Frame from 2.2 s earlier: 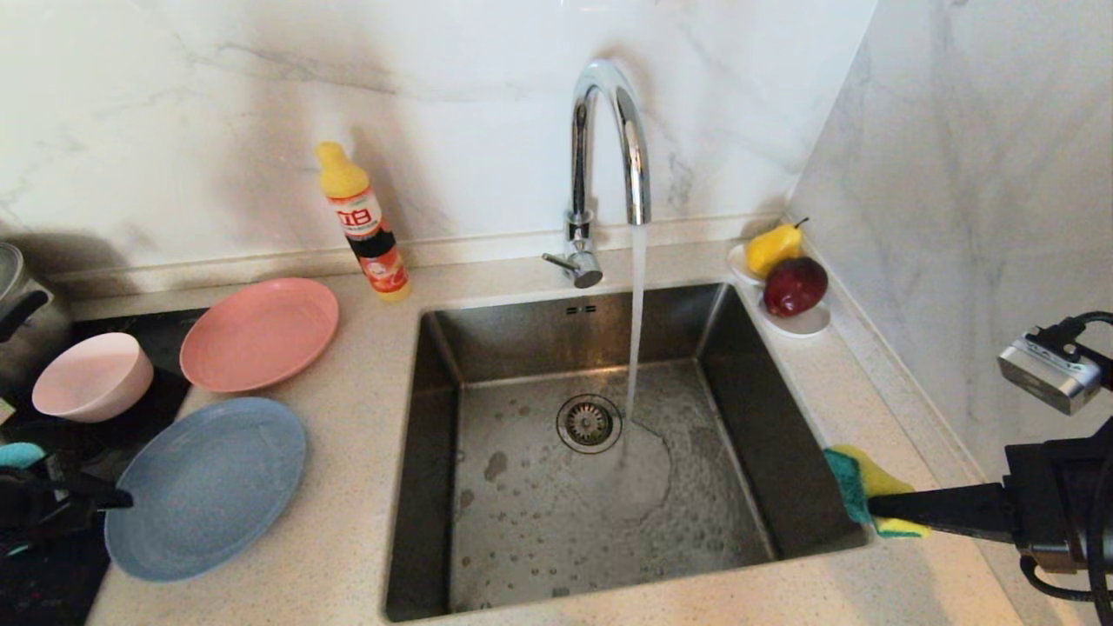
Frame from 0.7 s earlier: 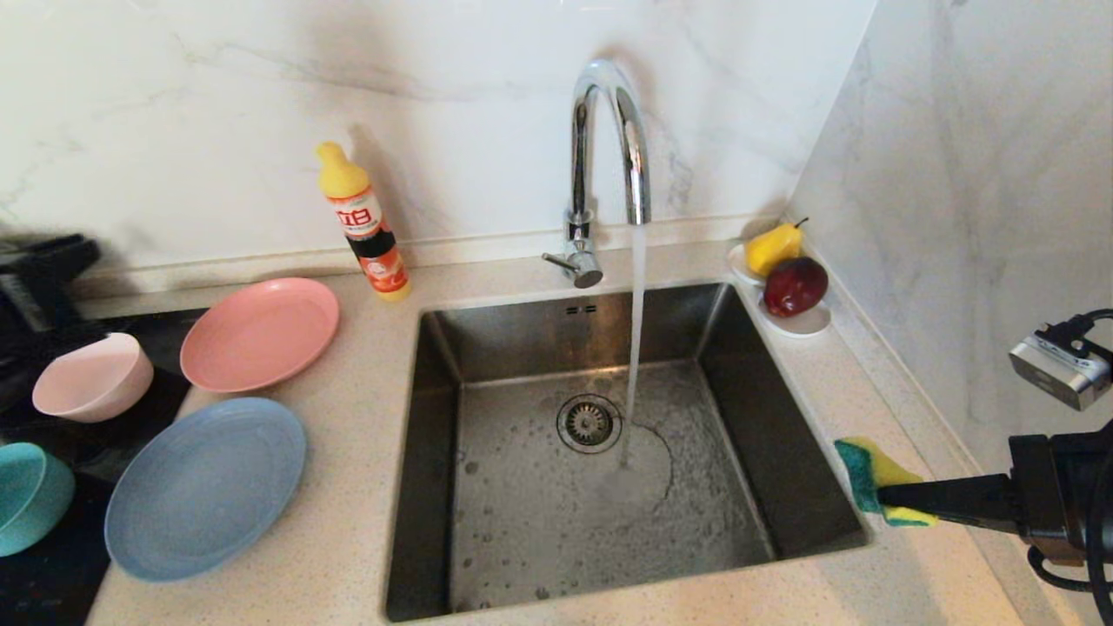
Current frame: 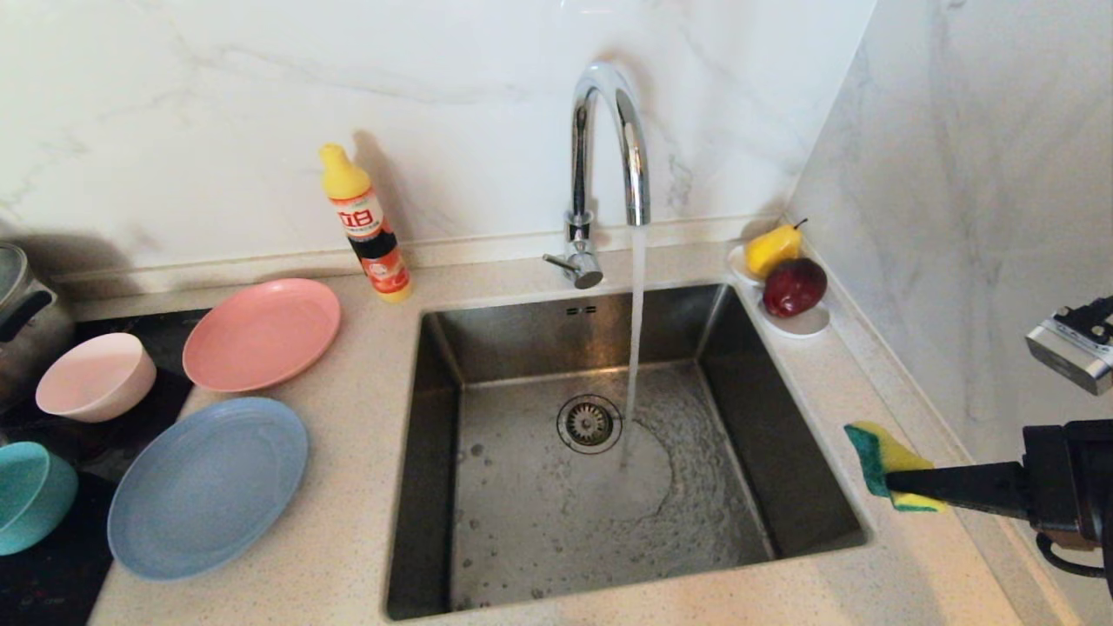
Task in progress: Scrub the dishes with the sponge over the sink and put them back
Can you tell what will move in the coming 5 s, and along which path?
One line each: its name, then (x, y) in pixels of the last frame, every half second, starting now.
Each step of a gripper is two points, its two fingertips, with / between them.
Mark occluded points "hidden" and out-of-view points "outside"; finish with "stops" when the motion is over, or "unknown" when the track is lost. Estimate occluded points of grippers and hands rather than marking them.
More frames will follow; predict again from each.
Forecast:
yellow and green sponge: (892, 466) (920, 459) (946, 496) (958, 539) (932, 544) (906, 521) (895, 504) (888, 490) stops
robot's right gripper: (896, 480)/(896, 481) (924, 469)/(925, 470) (948, 515)/(950, 514) (972, 564)/(973, 564) (946, 570)/(947, 569) (917, 545)/(918, 544) (898, 524)/(899, 523) (900, 520)/(901, 519) (888, 527)/(923, 508) (864, 525)/(930, 498) (847, 523)/(927, 512)

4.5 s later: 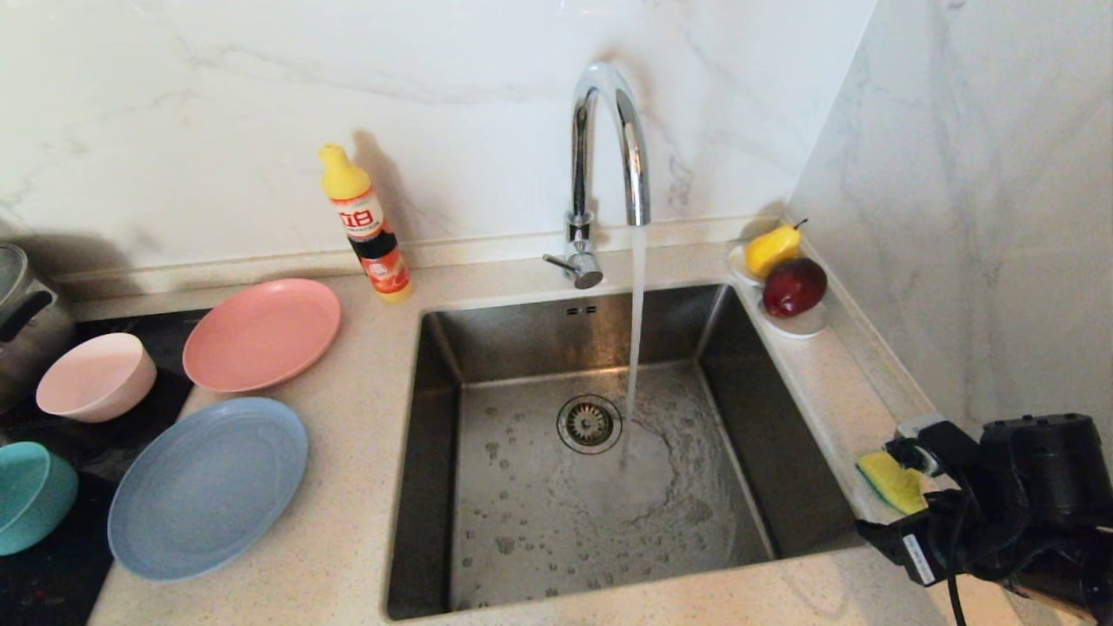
robot's right gripper: (863, 525)/(931, 500) (846, 523)/(927, 512) (827, 521)/(912, 519) (832, 502)/(920, 498) (842, 472)/(925, 462) (928, 436)/(932, 435) (1107, 563)/(1109, 562) outside outside stops

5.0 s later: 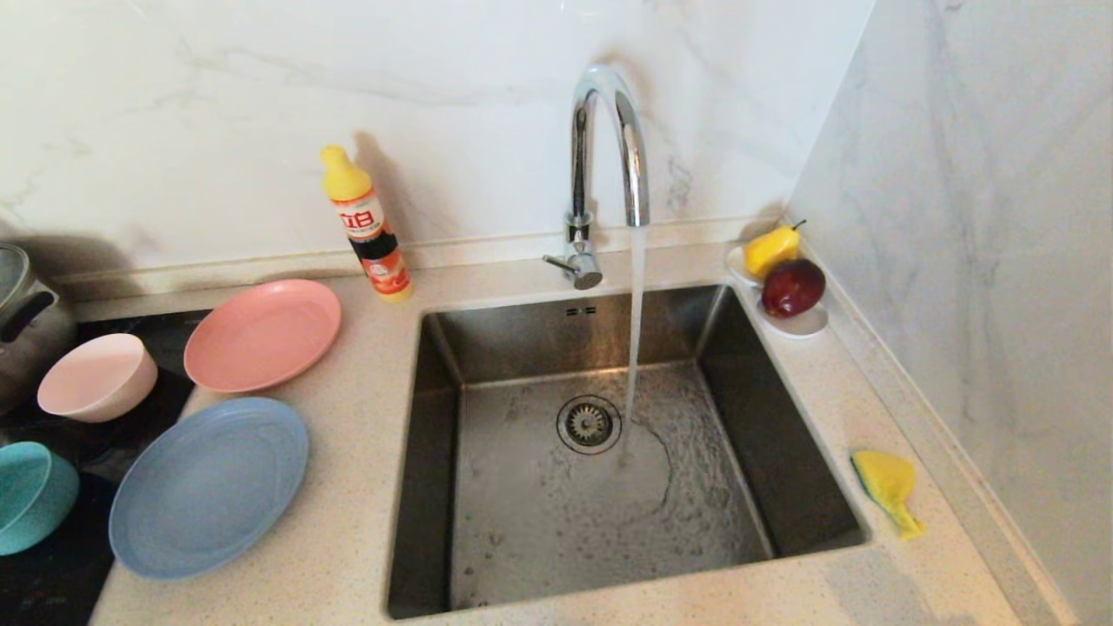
robot's left gripper: outside (60, 456)/(60, 457) (402, 364)/(402, 364) (511, 365)/(512, 365) (542, 345)/(542, 345) (553, 306)/(553, 306) (555, 279)/(556, 279) (555, 271)/(555, 270) (554, 255)/(554, 255) (551, 255)/(551, 255) (542, 252)/(542, 251)

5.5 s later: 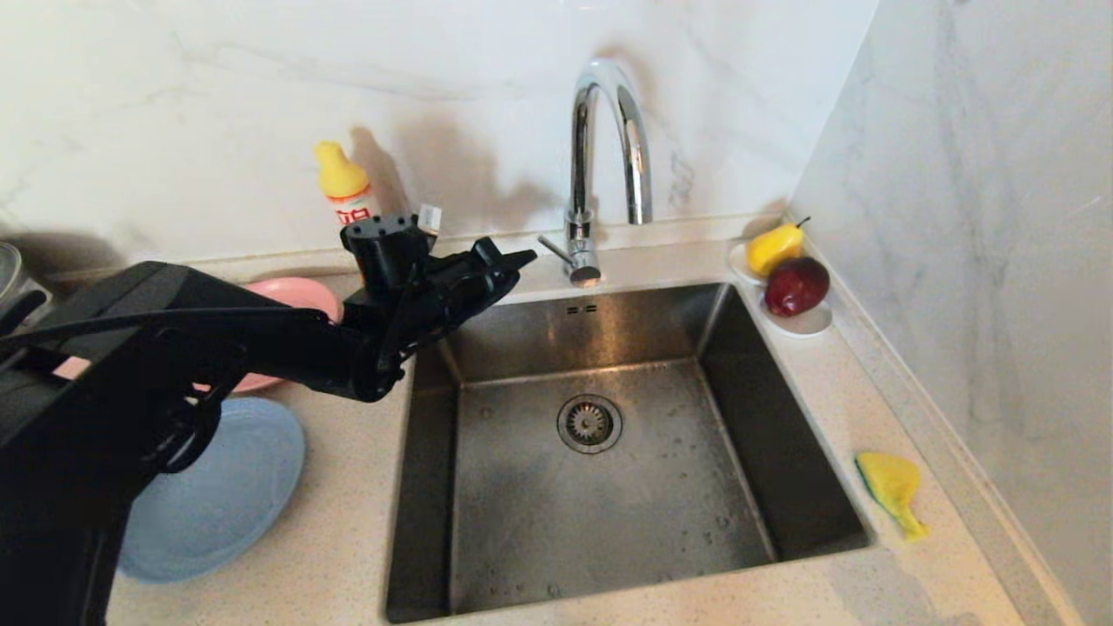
robot's left gripper: (529, 254)/(529, 254) (440, 241)/(441, 241) (199, 258)/(200, 258) (70, 259)/(72, 259) (90, 344)/(91, 343) (107, 403)/(140, 389) (109, 430)/(178, 393) (125, 434)/(201, 386) (145, 429)/(218, 377) (170, 414)/(240, 363) (181, 399)/(247, 350)

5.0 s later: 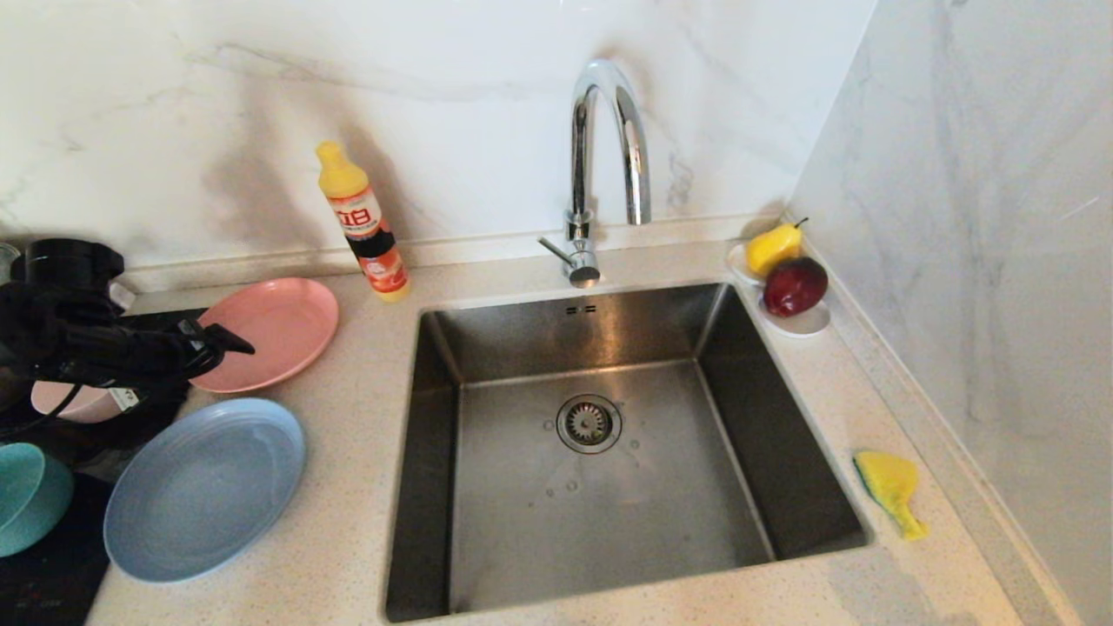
pink plate: (261, 334) (261, 334) (268, 336) (250, 322) (213, 355) (192, 404) (175, 459) (175, 481) (189, 482) (202, 483) (208, 483)
robot's left gripper: (181, 399)/(247, 350) (198, 389)/(236, 362) (197, 370)/(198, 370) (168, 345)/(169, 344) (119, 369)/(121, 368) (91, 431)/(92, 430) (58, 497)/(60, 496) (67, 511)/(69, 510) (89, 519)/(91, 518) (112, 513)/(113, 513) (78, 525)/(123, 490)

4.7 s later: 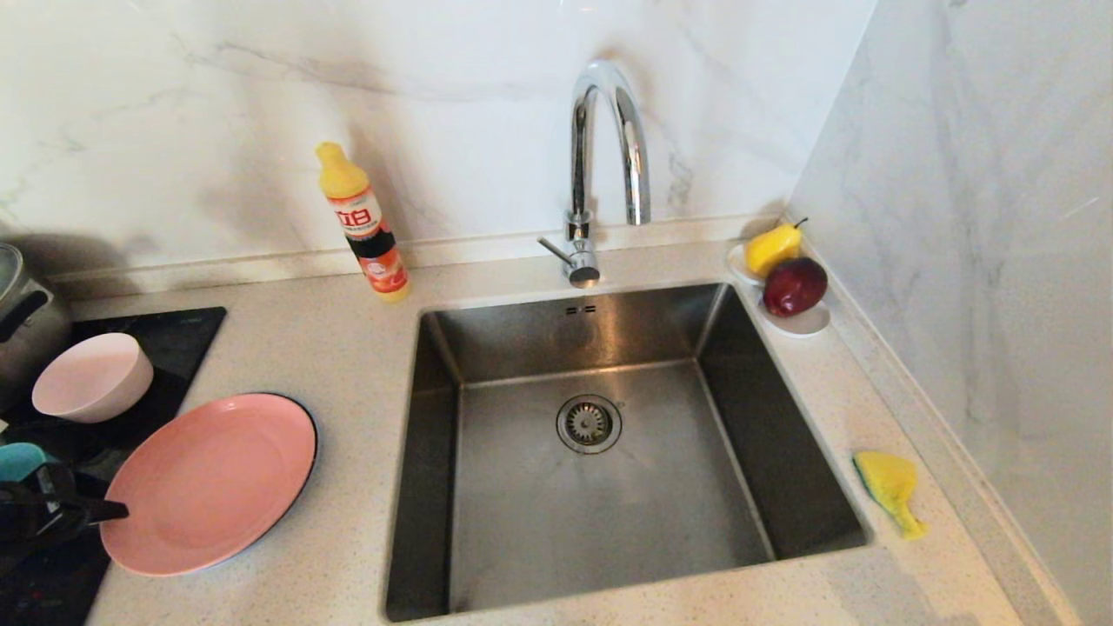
light pink bowl: (94, 377) (94, 377) (94, 377) (94, 377) (94, 377) (94, 377) (94, 377) (97, 376) (99, 376) (101, 390) (125, 429)
robot's left gripper: (106, 521)/(119, 511) (58, 505)/(112, 462) (30, 394)/(31, 393) (34, 363)/(84, 346) (97, 367)/(164, 345) (107, 370)/(181, 347) (130, 375)/(181, 358) (154, 368)/(156, 368) (147, 355)/(148, 354) (148, 349)/(150, 349) (187, 398)/(189, 398)

